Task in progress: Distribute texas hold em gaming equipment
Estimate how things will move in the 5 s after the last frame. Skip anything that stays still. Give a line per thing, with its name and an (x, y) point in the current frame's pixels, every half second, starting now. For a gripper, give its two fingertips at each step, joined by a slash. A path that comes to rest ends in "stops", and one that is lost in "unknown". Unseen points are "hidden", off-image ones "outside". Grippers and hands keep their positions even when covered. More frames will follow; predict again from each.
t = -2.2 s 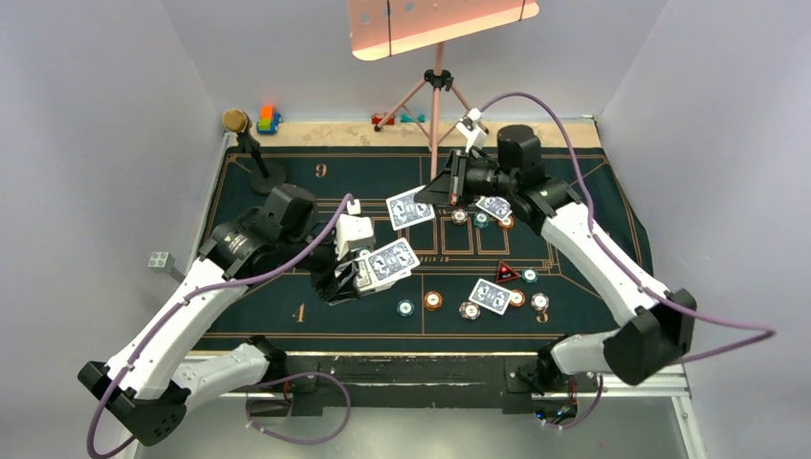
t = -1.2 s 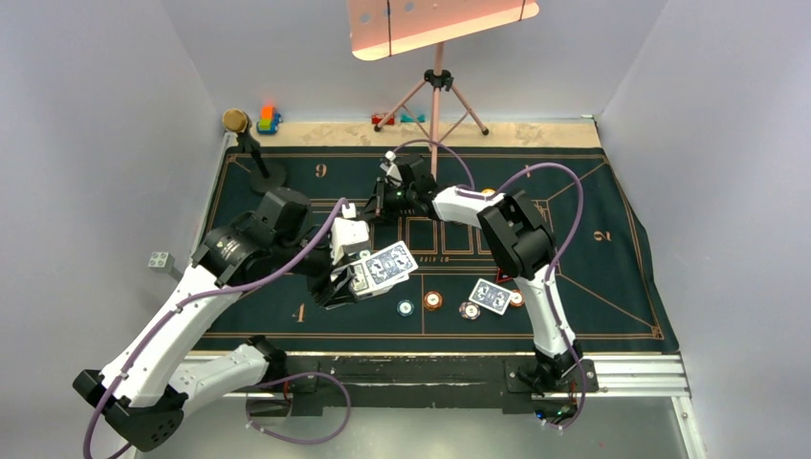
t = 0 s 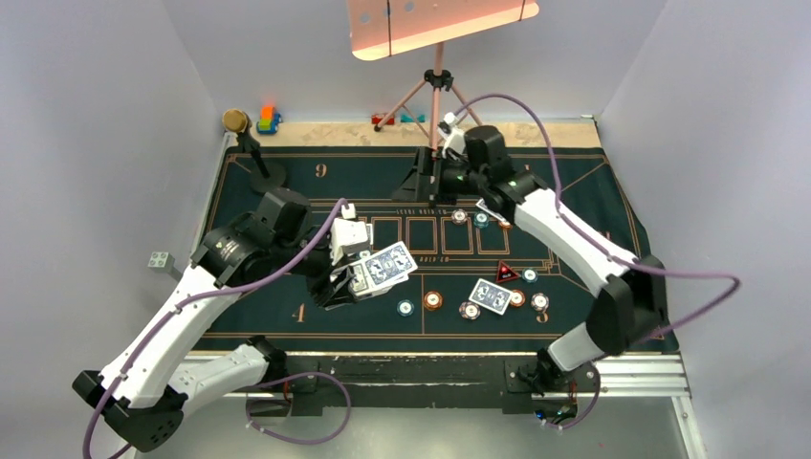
blue-backed playing card: (389, 264) (390, 264) (391, 265) (392, 265) (394, 261) (408, 240) (455, 204) (493, 191) (495, 199) (493, 200) hidden
robot's right gripper: (392, 196)/(415, 199) (404, 242)/(422, 243) (395, 250)/(407, 250) (402, 253)/(407, 253) (407, 247)/(407, 247) (421, 226)/(421, 226) (475, 190)/(475, 190) (506, 191)/(506, 191) (507, 188)/(514, 197) (485, 169)/(507, 183) (414, 233)/(432, 234)

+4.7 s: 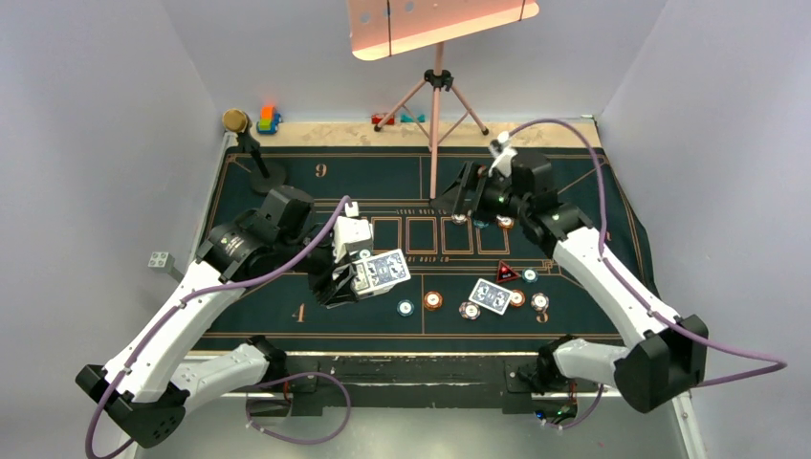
blue-backed playing card: (385, 269) (385, 268) (386, 266) (390, 263) (395, 257) (397, 254) (401, 258) (421, 282) (456, 316) (467, 325) (466, 325)
blue-backed playing card: hidden hidden hidden hidden hidden hidden hidden (410, 280) (410, 323) (398, 337) (398, 337)
robot's right gripper: (434, 202)/(458, 208) (390, 257)/(408, 255) (380, 269)/(398, 267) (391, 262)/(404, 261) (400, 254)/(408, 253) (407, 244)/(410, 243) (405, 250)/(415, 248) (408, 249)/(418, 247) (401, 252)/(407, 251) (408, 249)/(428, 245) (439, 273)/(467, 275)

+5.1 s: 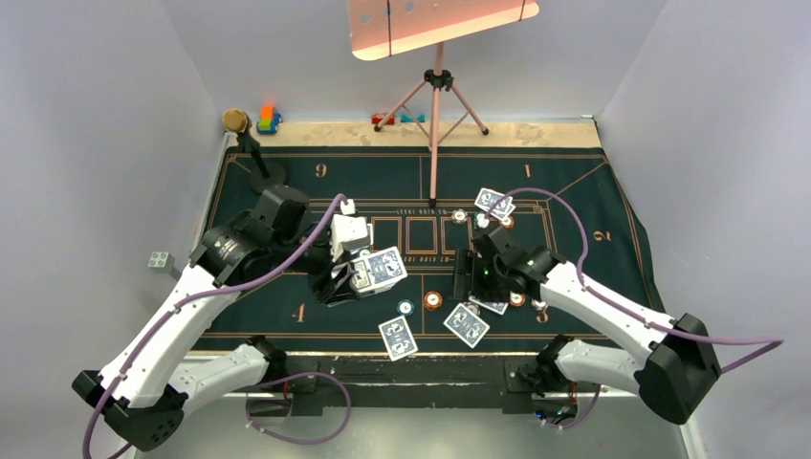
blue-backed playing card: (466, 325) (460, 329) (451, 333) (428, 337) (411, 343) stops
robot's right gripper: (451, 295)/(479, 298) (457, 312)/(485, 317) (442, 326)/(466, 329) (416, 337)/(438, 334) (408, 344)/(429, 336) (425, 269)/(453, 261) (390, 258)/(413, 251) (372, 269)/(393, 264) (380, 270)/(397, 266) (387, 271)/(401, 268) (396, 269)/(407, 266)

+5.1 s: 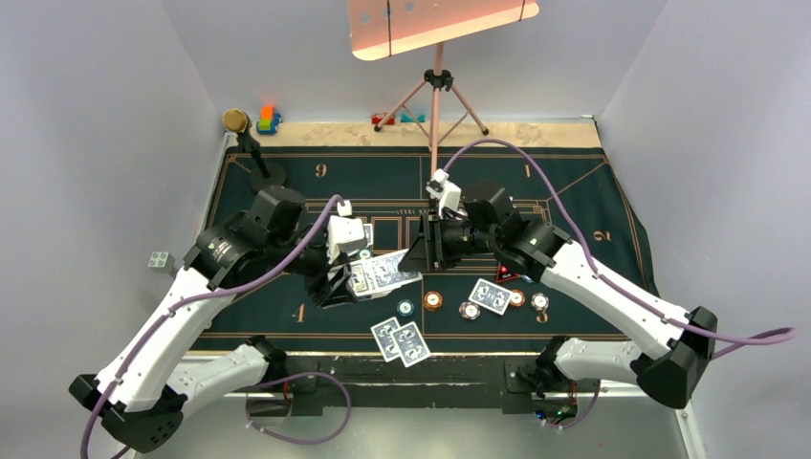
blue-backed playing card: (397, 269) (398, 266) (401, 264) (401, 264) (399, 265) (403, 270) (407, 275) (410, 279) stops
robot's right gripper: (400, 266)/(408, 264) (407, 260)/(411, 260) (412, 258)/(412, 258) (415, 256)/(415, 256) (408, 259)/(409, 259) (405, 262)/(417, 261) (412, 265)/(426, 264) (417, 273)/(429, 272) (415, 274)/(426, 273) (422, 282)/(431, 282) (428, 285)/(429, 284)

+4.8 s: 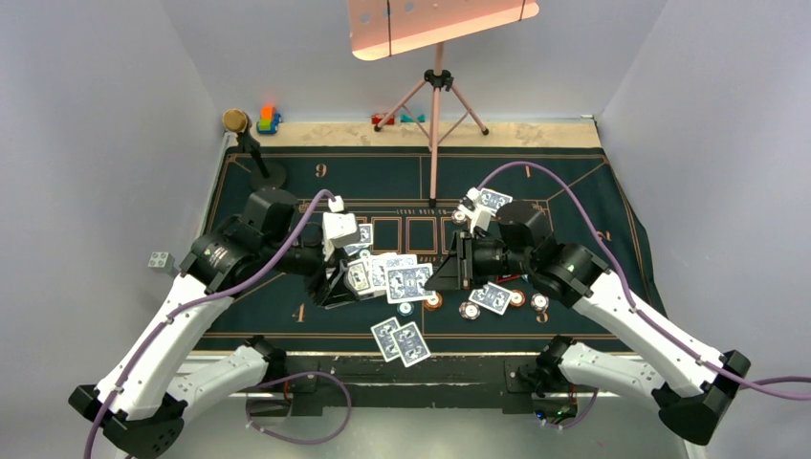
blue-backed playing card: (409, 283) (409, 284) (418, 278) (435, 270) (468, 273) (492, 286) (489, 296) stops
robot's right gripper: (426, 285)/(429, 285) (429, 285)/(429, 285) (428, 282)/(428, 282) (454, 271)/(454, 271) (478, 277)/(478, 277) (501, 285)/(501, 285) (501, 301)/(501, 301) (498, 286)/(518, 301) (449, 228)/(467, 239) (390, 254)/(409, 257) (396, 258)/(406, 259)

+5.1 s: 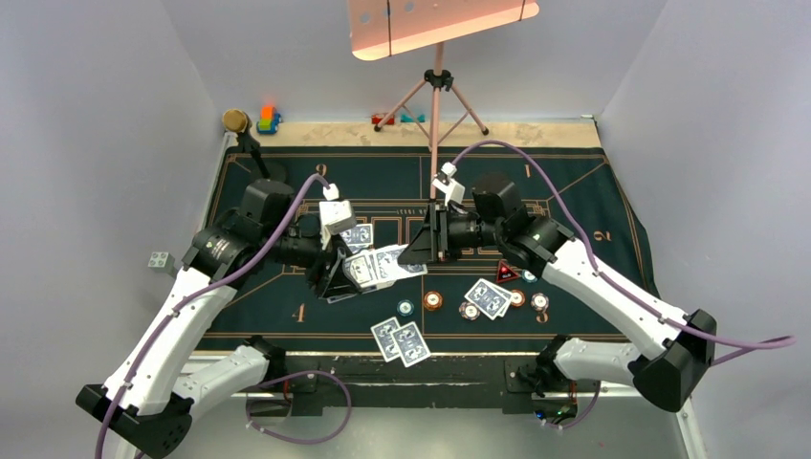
blue-backed playing card: (402, 261) (410, 261) (418, 257) (433, 240) (447, 223) (420, 221) (359, 232) (352, 238) stops
robot's right gripper: (400, 259)/(405, 260) (411, 256)/(414, 257) (418, 253)/(424, 254) (435, 244)/(435, 244) (455, 212)/(455, 212) (439, 207)/(439, 207) (431, 215)/(431, 215) (418, 231)/(425, 225) (397, 245)/(418, 233) (409, 202)/(440, 201) (400, 231)/(417, 229)

